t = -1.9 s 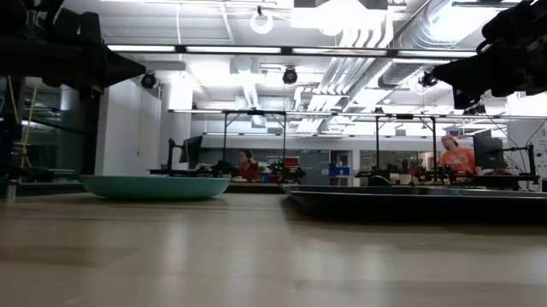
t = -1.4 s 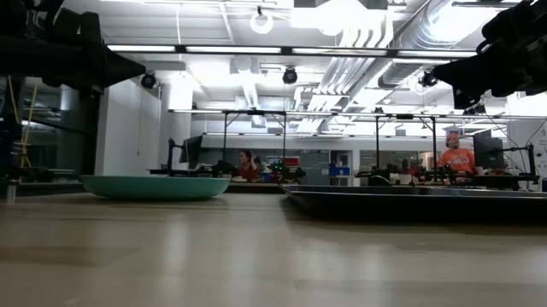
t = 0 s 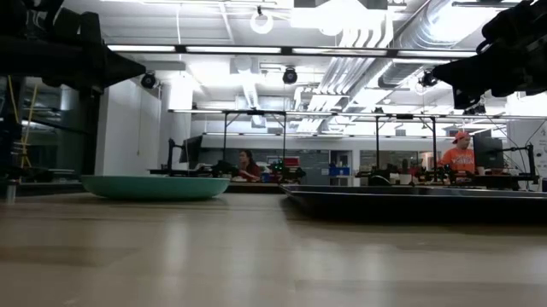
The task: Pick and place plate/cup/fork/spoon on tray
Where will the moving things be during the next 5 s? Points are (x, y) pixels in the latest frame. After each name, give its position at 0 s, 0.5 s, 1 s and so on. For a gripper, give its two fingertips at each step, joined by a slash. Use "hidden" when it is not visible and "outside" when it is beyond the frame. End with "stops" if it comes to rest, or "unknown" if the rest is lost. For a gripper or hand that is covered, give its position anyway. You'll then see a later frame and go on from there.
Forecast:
green plate: (156, 188) (156, 188) (156, 188) (156, 188) (156, 188) (156, 188) (157, 187) (201, 153) (289, 135) (385, 148) (410, 163)
robot's left gripper: (146, 70)/(146, 70) (146, 70)/(146, 70) (147, 58)/(147, 57) (172, 76)/(176, 70) (174, 145)/(172, 144) (173, 177)/(171, 179) (166, 195)/(165, 200) (199, 160)/(199, 160) (291, 123)/(291, 123) (383, 161)/(383, 161) (402, 174)/(402, 175)

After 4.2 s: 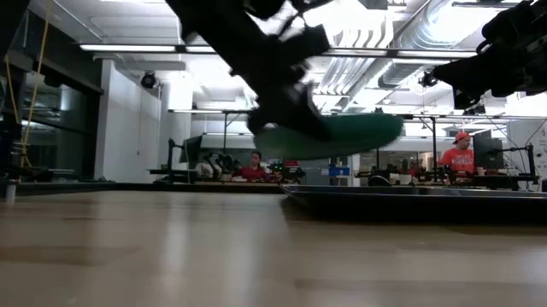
green plate: (328, 137) (423, 154) (402, 169) (402, 174) (402, 179) (400, 185) stops
robot's left gripper: (331, 141)/(331, 141) (409, 166)/(409, 166) (396, 177)/(396, 178) (394, 179)/(395, 180) (399, 177)/(399, 182) (400, 156)/(405, 172) (376, 68)/(378, 59) outside outside outside outside
robot's right gripper: (434, 74)/(434, 74) (434, 74)/(434, 74) (434, 74)/(434, 74) (434, 74)/(434, 74) (434, 74)/(434, 74) (434, 74)/(434, 74) (433, 74)/(433, 74) (433, 80)/(433, 80) (433, 81)/(433, 81) (433, 81)/(433, 81) (427, 37)/(427, 37)

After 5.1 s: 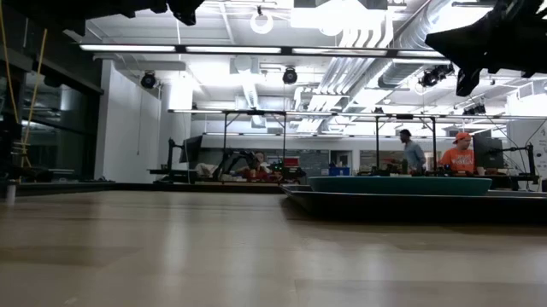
purple metal fork: hidden hidden hidden hidden hidden hidden hidden (451, 33) (409, 34) (356, 36) (318, 37)
robot's left gripper: outside outside outside outside outside outside outside outside outside (260, 28)/(260, 19) outside
robot's right gripper: (425, 41)/(425, 41) (441, 21)/(431, 45) outside outside outside outside outside (459, 42)/(459, 42) (397, 14)/(397, 14) (349, 14)/(349, 14) (302, 3)/(302, 3)

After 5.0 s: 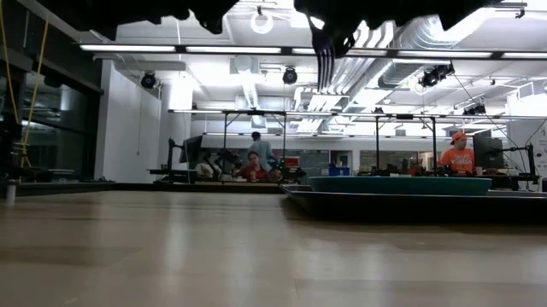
purple metal fork: (318, 37) (318, 41) (317, 45) (312, 48) (286, 53) (271, 53) (286, 45) (300, 28) (303, 27) (314, 57) (347, 119)
robot's left gripper: outside outside outside outside outside (247, 7)/(247, 7) (248, 6)/(248, 6) outside outside (266, 6)/outside (253, 13)/outside
robot's right gripper: (302, 3)/(302, 3) (303, 7)/(303, 7) (306, 17)/(306, 17) (304, 26)/(302, 32) (359, 49)/(355, 68) (377, 68)/(375, 89) (339, 59)/(346, 76) (326, 48)/(333, 63) (327, 44)/(330, 52) (339, 58)/(339, 58) (386, 117)/(386, 117)

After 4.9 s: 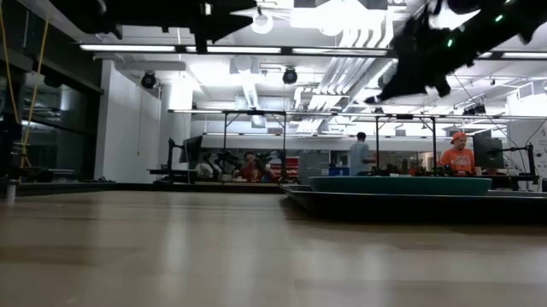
purple metal fork: (344, 110) (359, 156) hidden hidden hidden hidden hidden hidden hidden hidden hidden
robot's right gripper: (378, 99)/(379, 99) (389, 145)/(389, 145) (382, 180)/(382, 180) (382, 180)/(382, 180) (380, 179)/(388, 184) (378, 142)/(385, 148) (390, 82)/(390, 94) (435, 8)/(423, 33) outside outside outside

